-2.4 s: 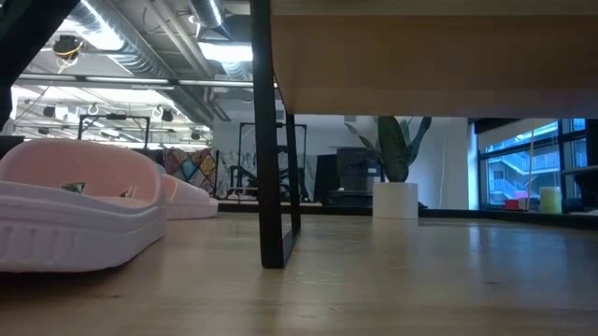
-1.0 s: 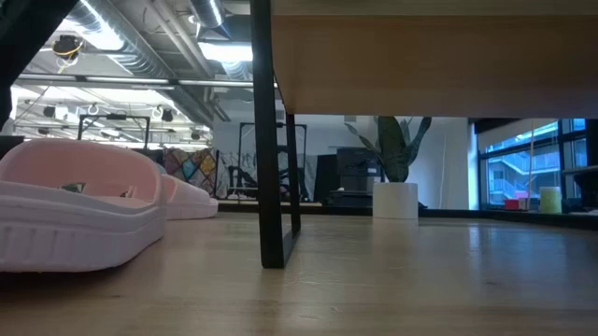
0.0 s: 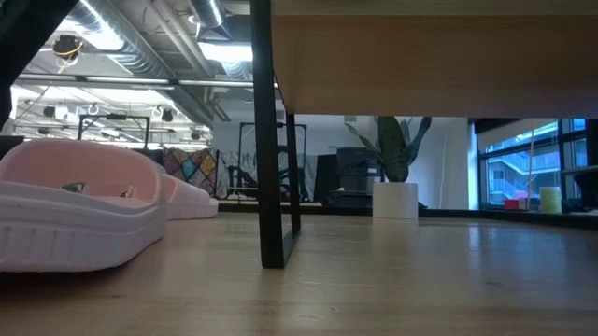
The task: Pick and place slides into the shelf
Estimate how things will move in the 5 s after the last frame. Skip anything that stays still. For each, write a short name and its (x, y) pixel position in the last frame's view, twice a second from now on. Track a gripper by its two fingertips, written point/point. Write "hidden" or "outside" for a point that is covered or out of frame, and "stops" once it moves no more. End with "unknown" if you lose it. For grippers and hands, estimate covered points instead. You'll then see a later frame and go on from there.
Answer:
robot's left gripper: (397, 16)/(397, 16) (398, 12)/(405, 10) outside outside outside (309, 3)/outside (298, 23)/(295, 2) (298, 24)/(295, 2) (298, 23)/(295, 1) (298, 23)/(295, 1) (299, 18)/outside
robot's right gripper: (449, 28)/(452, 43) (450, 33)/(450, 38) (453, 20)/(453, 25) (457, 2)/(456, 8) (443, 20)/(442, 25) (420, 34)/(419, 40) (411, 49)/(410, 54) (408, 71)/(407, 76) (408, 86)/(407, 93) (411, 81)/(409, 87) (408, 81)/(405, 95)

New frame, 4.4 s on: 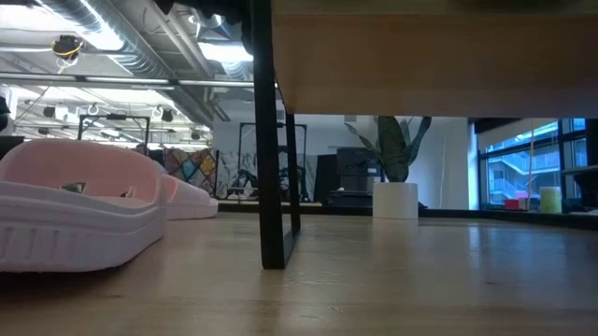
robot's left gripper: (298, 23)/(295, 1) (299, 19)/outside (299, 18)/outside (299, 18)/outside (299, 19)/outside (295, 25)/outside (249, 100)/(250, 93) (189, 125)/(182, 130) (166, 156)/(157, 167) (177, 175)/(167, 189) (180, 179)/(174, 193)
robot's right gripper: (413, 77)/(411, 84) (408, 82)/(405, 95) (408, 78)/(405, 98) (412, 68)/(407, 100) (402, 21)/(399, 56) outside outside/(421, 24) (418, 24)/(417, 45) (416, 29)/(416, 46) (416, 33)/(416, 50) (416, 33)/(417, 50)

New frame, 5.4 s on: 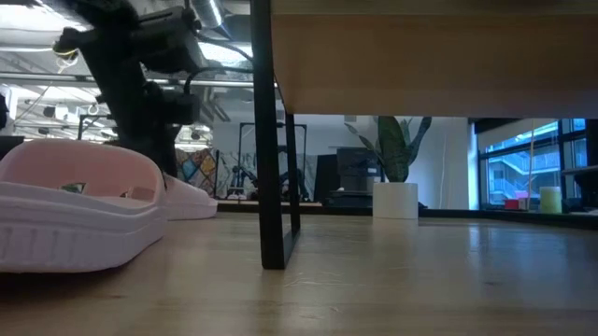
pink slide sandal: (101, 193) (101, 193) (101, 193) (101, 193) (101, 188) (101, 183) (106, 133) (145, 70) hidden hidden hidden
robot's left gripper: (176, 179)/(166, 191) (155, 159)/(142, 169) (134, 157)/(121, 169) (137, 166)/(124, 177) (137, 183)/(124, 194) (133, 187)/(132, 187) (136, 142)/(136, 142) (178, 85)/(178, 85) outside outside outside
robot's right gripper: (417, 34)/(417, 51) (417, 35)/(417, 51) (417, 35)/(417, 51) (417, 35)/(417, 51) (417, 35)/(417, 51) (417, 35)/(417, 51) (417, 35)/(417, 51) (417, 35)/(417, 51) (416, 35)/(417, 52) (416, 35)/(417, 52) (430, 47)/(430, 64)

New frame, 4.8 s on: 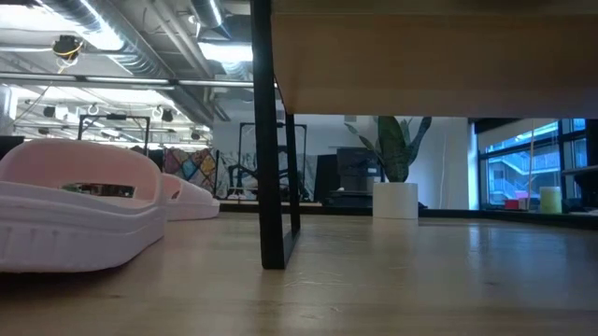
robot's right gripper: (420, 39)/(421, 55) (438, 21)/(435, 45) (456, 10)/(451, 38) (459, 12)/(454, 40) (458, 14)/(453, 41) (461, 15)/(456, 42) outside outside outside outside outside

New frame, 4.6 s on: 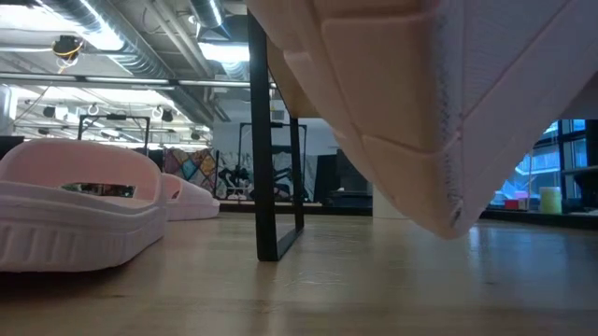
pink slide sandal: (433, 80) (433, 80) (433, 80) (433, 80) (420, 86) (404, 93) (399, 98) (438, 95) (478, 93) stops

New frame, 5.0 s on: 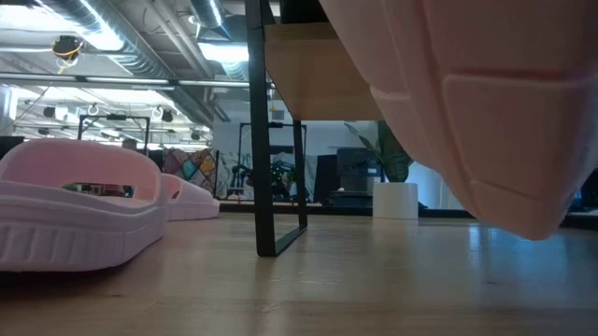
pink slide sandal: (483, 93) (483, 93) (478, 97) (527, 76) (547, 59) (547, 56) (543, 62) (537, 69) (526, 42) (484, 9) (445, 23)

